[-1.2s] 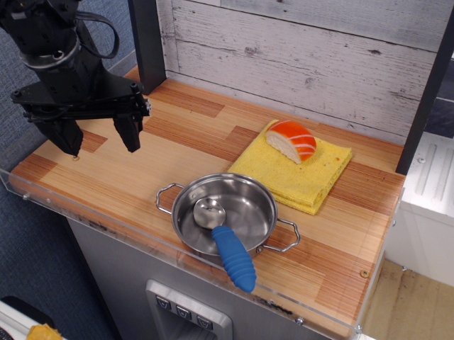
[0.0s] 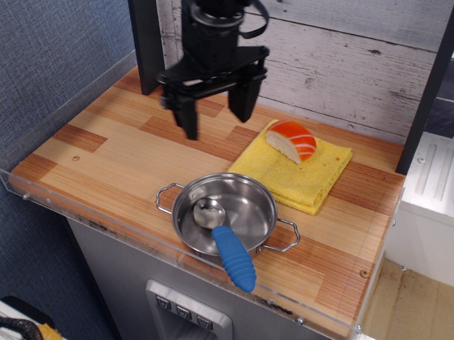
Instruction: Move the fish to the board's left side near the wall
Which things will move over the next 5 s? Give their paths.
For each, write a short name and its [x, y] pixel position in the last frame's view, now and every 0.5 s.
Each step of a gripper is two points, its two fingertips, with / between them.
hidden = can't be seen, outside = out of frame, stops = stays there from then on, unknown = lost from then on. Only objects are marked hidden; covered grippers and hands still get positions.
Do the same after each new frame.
orange salmon sushi: [291, 141] [291, 141] [291, 141] [291, 141] [292, 142] [293, 143] [283, 130] [257, 119] [179, 125] [122, 128] [105, 137]
black robot gripper: [192, 139]/[244, 121] [221, 140]/[268, 122] [249, 142]/[292, 122] [273, 144]/[311, 124] [277, 152]/[310, 134] [281, 157]/[309, 141] [270, 145]/[299, 129] [242, 133]/[273, 118] [164, 136]/[197, 124] [105, 139]/[141, 132] [89, 147]/[124, 142]

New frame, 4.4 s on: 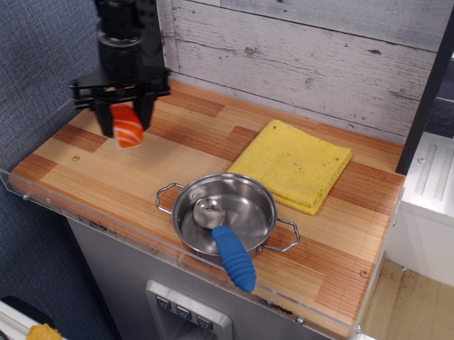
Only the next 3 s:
orange salmon sushi: [126, 126] [109, 135] [92, 144] stops
black robot gripper: [109, 137]/[145, 130] [92, 146]/[128, 140] [75, 154]/[111, 150] [66, 153]/[116, 148] [57, 143]/[109, 140] [78, 136]/[133, 131] [99, 129]/[157, 122]

